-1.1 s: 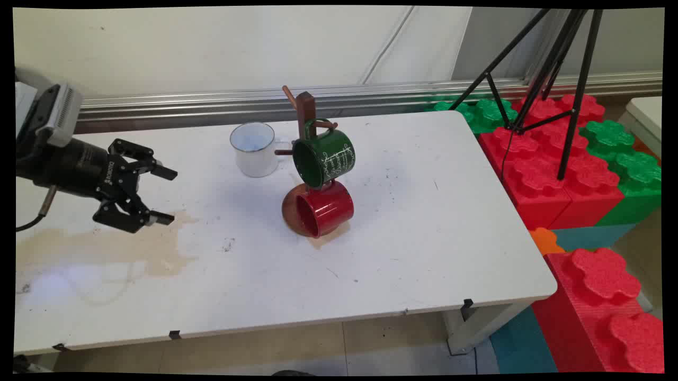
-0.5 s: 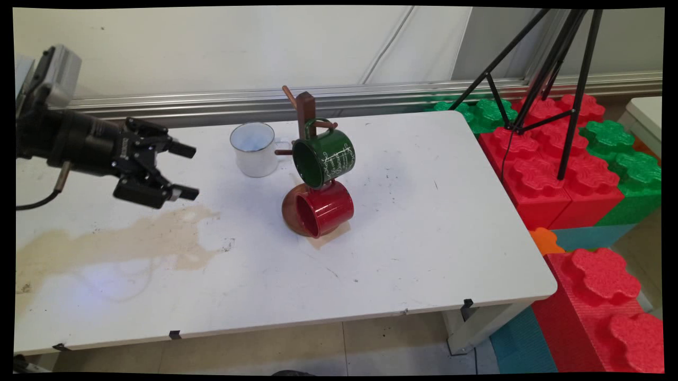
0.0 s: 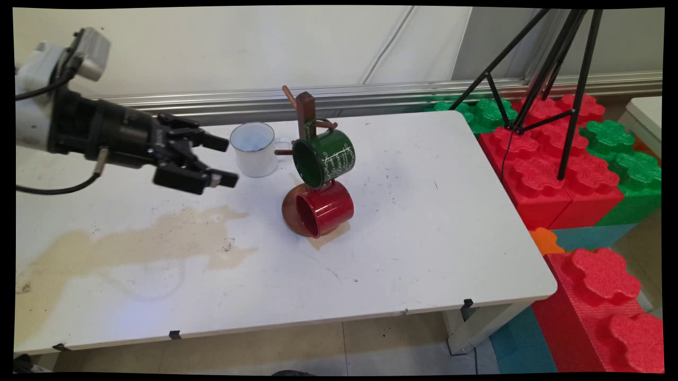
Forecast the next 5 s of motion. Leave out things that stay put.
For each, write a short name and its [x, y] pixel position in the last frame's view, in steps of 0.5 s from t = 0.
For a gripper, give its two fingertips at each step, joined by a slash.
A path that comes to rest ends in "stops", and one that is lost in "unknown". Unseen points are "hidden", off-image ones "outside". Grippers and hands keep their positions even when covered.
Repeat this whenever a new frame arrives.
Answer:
black two-finger gripper: [236, 181]/[227, 145] [270, 177]/[255, 149] [299, 177]/[279, 154] [326, 178]/[301, 157] [343, 178]/[316, 158] [354, 176]/[325, 157] [361, 175]/[332, 156] [352, 169]/[342, 162] [350, 165]/[342, 160] [347, 162]/[341, 157] [343, 168]/[338, 164]

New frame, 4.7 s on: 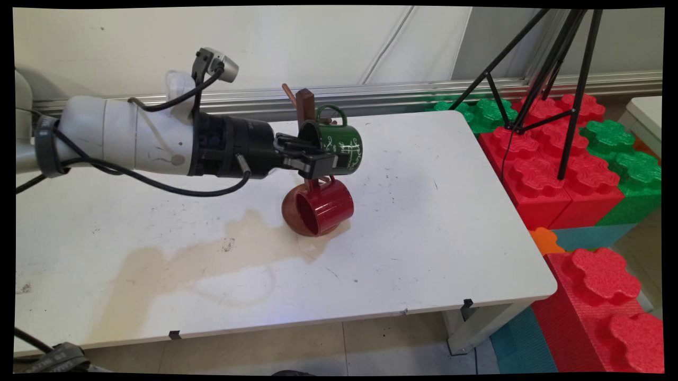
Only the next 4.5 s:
green mug with white pattern: [331, 145] [327, 156] [318, 167] [275, 178] [233, 179] [208, 167] [209, 159] [217, 160] [216, 171] [214, 179]
black two-finger gripper: [346, 161]/[341, 157] [340, 175]/[335, 170] [327, 189]/[324, 184] [279, 200]/[278, 195] [233, 203]/[233, 198] [207, 192]/[208, 188] [207, 183]/[208, 179] [217, 183]/[217, 178] [215, 193]/[215, 188] [213, 200]/[213, 196]

